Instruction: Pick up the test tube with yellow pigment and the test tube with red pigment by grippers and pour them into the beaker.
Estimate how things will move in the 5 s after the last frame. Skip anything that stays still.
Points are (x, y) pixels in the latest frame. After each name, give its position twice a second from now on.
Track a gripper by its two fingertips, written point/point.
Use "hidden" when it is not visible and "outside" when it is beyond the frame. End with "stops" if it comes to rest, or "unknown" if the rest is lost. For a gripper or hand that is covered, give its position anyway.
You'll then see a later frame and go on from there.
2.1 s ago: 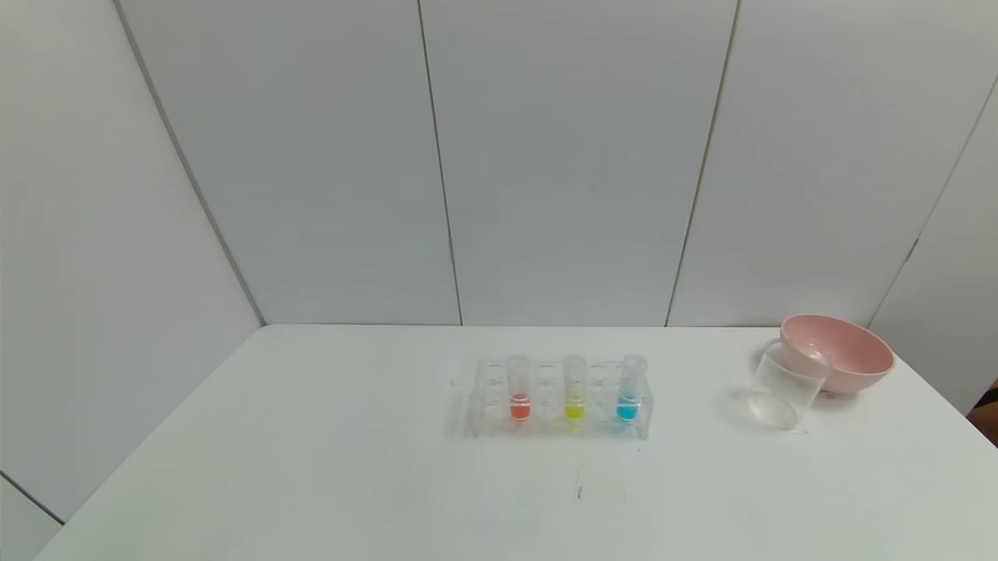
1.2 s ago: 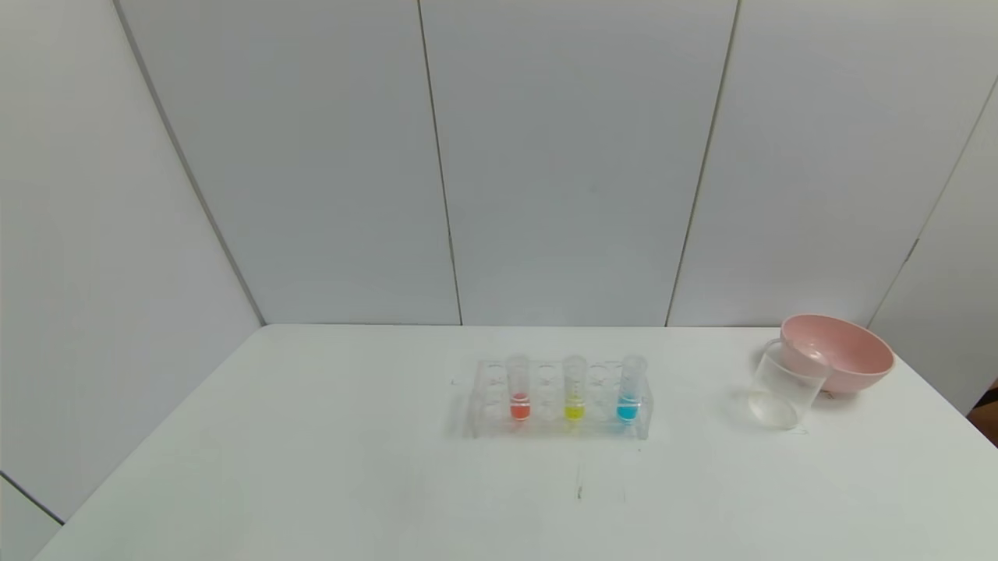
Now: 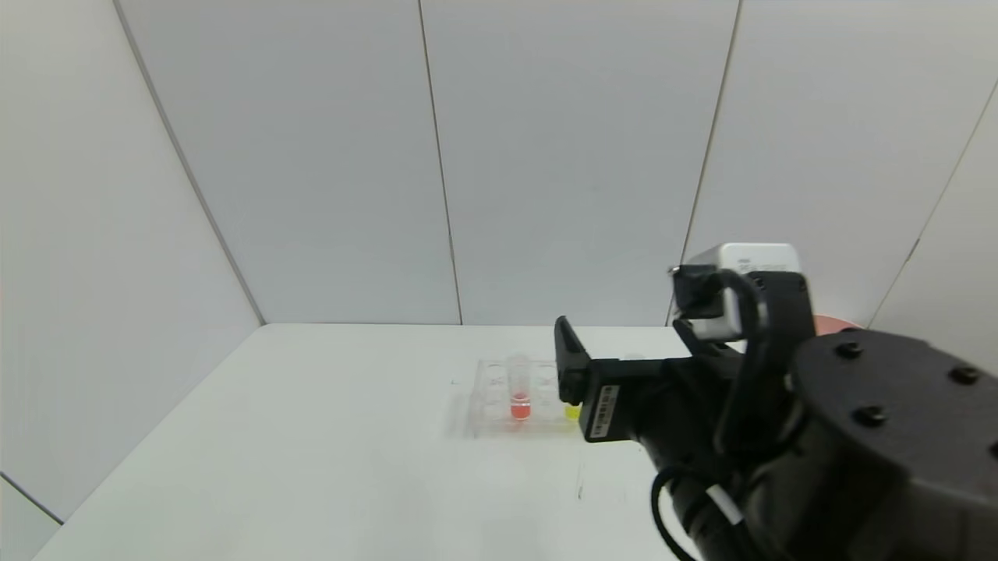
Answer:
test tube with red pigment: (519, 391) hidden hidden hidden hidden hidden hidden hidden hidden (746, 220) (875, 245)
robot's right gripper: (571, 322)/(681, 322) (498, 354)/(592, 355) (492, 364)/(572, 365) (493, 368)/(565, 368) (510, 373)/(553, 372) (520, 373)/(538, 373) (521, 361)/(540, 361) (518, 314)/(538, 314) (585, 230)/(608, 232) (731, 204)/(754, 204) (880, 233)/(904, 234)

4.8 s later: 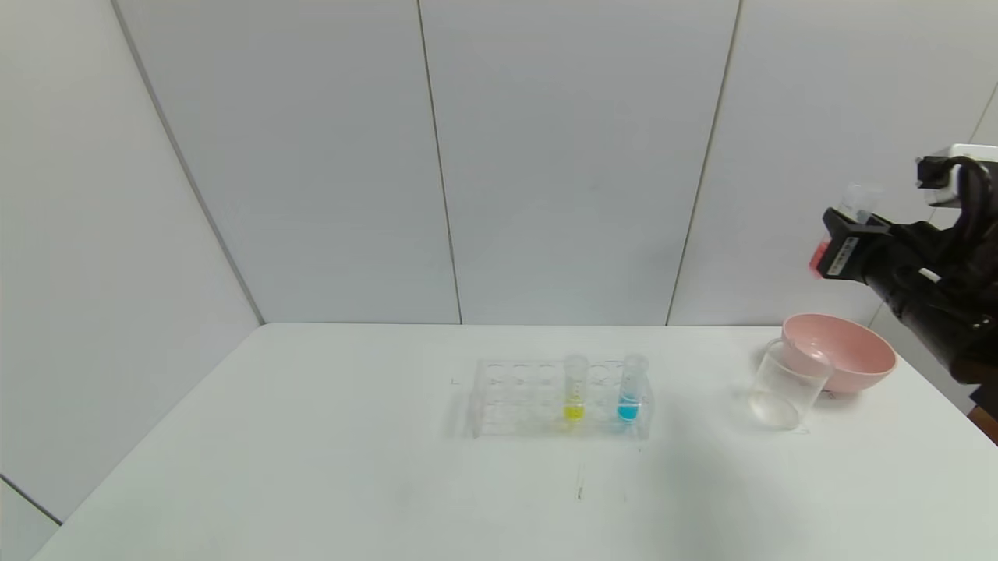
test tube with red pigment: (842, 231) (882, 252) (893, 263) (903, 276) (889, 295) (889, 298) (880, 298) (873, 301) stops
robot's right gripper: (828, 216)/(852, 217) (920, 252)/(942, 251) (912, 250)/(934, 241) (890, 272)/(909, 258) (875, 298)/(891, 282) (874, 304)/(886, 286) (865, 303)/(876, 286) (862, 308)/(871, 290) stops

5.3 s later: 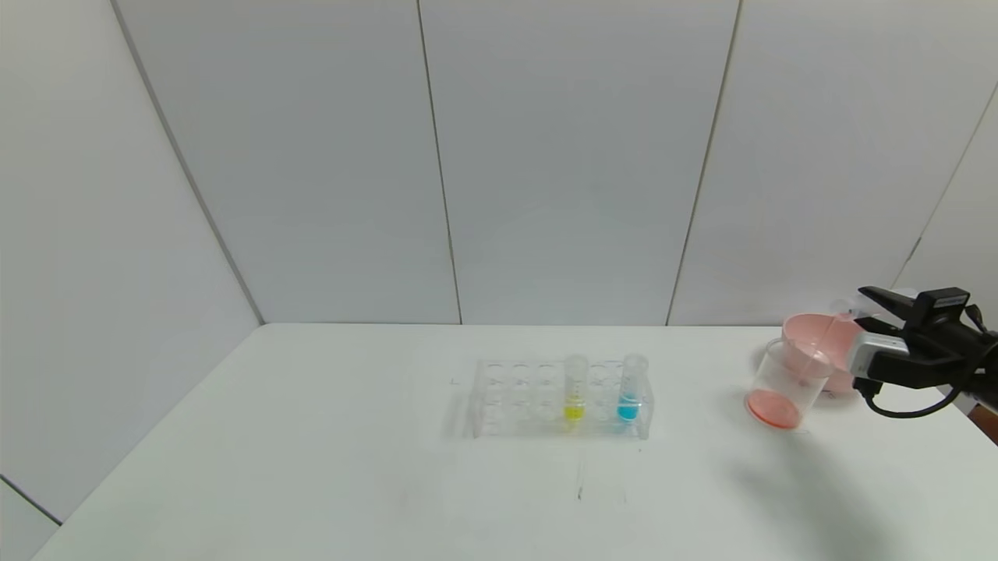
test tube with red pigment: (872, 305) (869, 294) (865, 280) (864, 296) (862, 312) (856, 329) (834, 354) stops
robot's right gripper: (860, 313)/(866, 295) (860, 309)/(866, 292) (855, 286)/(868, 269) (865, 266)/(886, 259) (857, 308)/(877, 306) (845, 318)/(874, 317) (834, 311)/(889, 309) (864, 265)/(935, 268) (838, 262)/(917, 281) (805, 363)/(894, 361) (690, 439)/(774, 408)

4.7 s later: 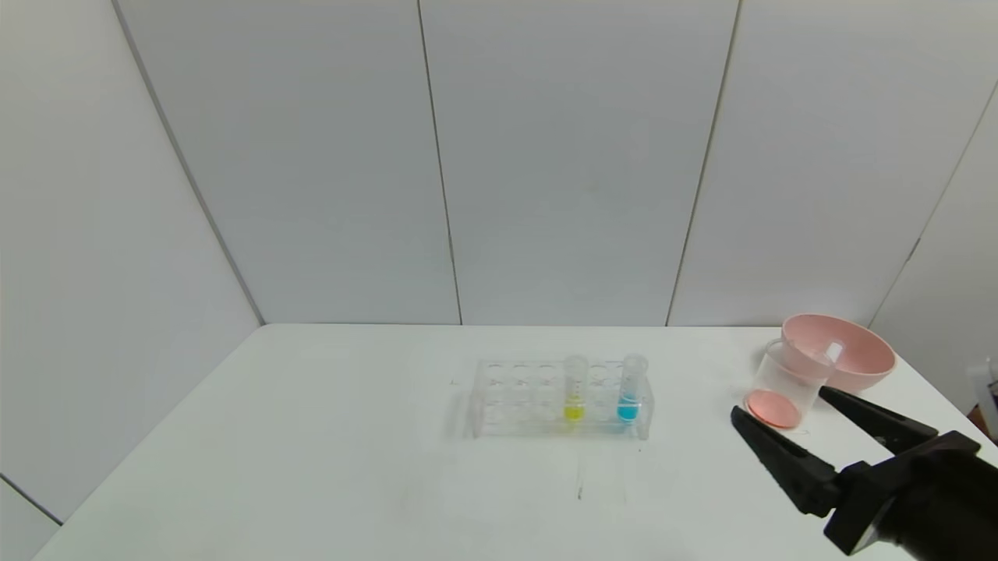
test tube with yellow pigment: (575, 391) (575, 391) (575, 391) (575, 391) (575, 391) (575, 391) (575, 391) (575, 391) (575, 386) (584, 359) (682, 308)
robot's right gripper: (747, 409)/(833, 390) (651, 438)/(734, 408) (591, 431)/(672, 412) (558, 406)/(633, 394) (566, 393)/(637, 384) (551, 386)/(620, 375) (553, 385)/(613, 376) (572, 380)/(590, 377) (574, 373)/(591, 370) (579, 347)/(597, 344) (610, 293)/(630, 290)

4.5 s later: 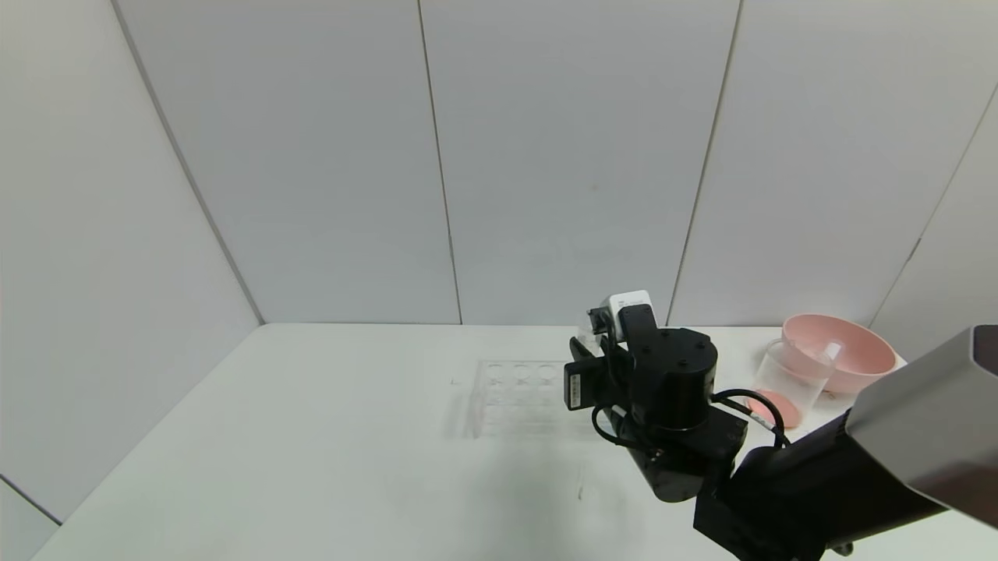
test tube with yellow pigment: (585, 357) (689, 305) (793, 253) (862, 247) (909, 271) (901, 279) (887, 299) (879, 308) (872, 315) (859, 317) (862, 314)
robot's right gripper: (580, 344)/(598, 341) (617, 287)/(637, 285) (759, 229)/(781, 228) (874, 241)/(895, 241) (906, 270)/(928, 264) (888, 280)/(908, 267) (875, 306)/(890, 290) (869, 316)/(881, 299) (862, 323)/(872, 305) (847, 322)/(854, 305) (857, 319)/(863, 302)

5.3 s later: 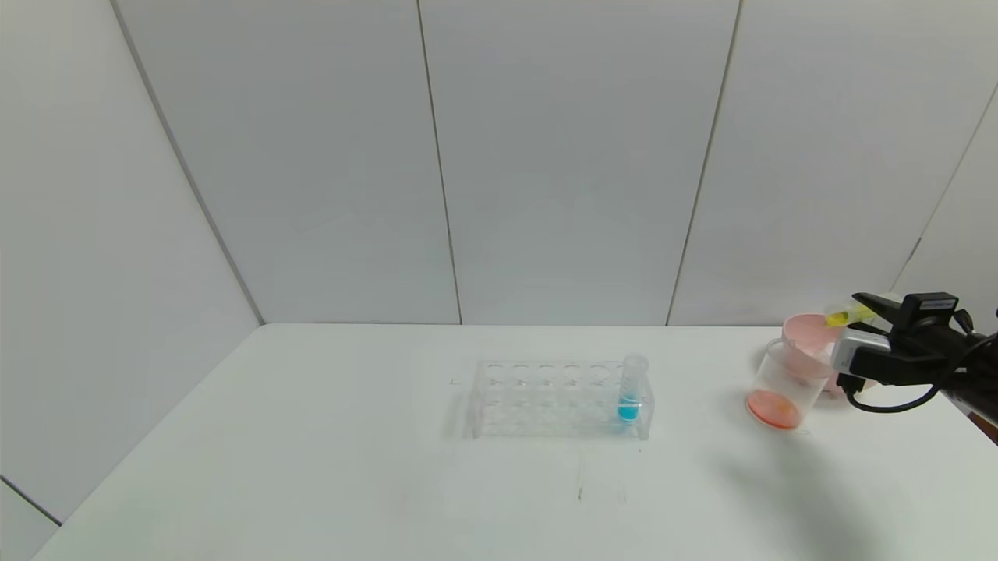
test tube with yellow pigment: (861, 313) (861, 312) (861, 312) (861, 310) (861, 307) (860, 303) (860, 300) (864, 296) (865, 291) (871, 302) (862, 334)
robot's right gripper: (855, 318)/(861, 301) (854, 318)/(859, 301) (855, 316)/(860, 299) (853, 314)/(858, 297) (854, 314)/(859, 297) (852, 311)/(856, 295) (852, 309)/(855, 292) (854, 306)/(856, 290) (856, 295)/(866, 278) (857, 294)/(877, 289) (856, 320)/(887, 318)

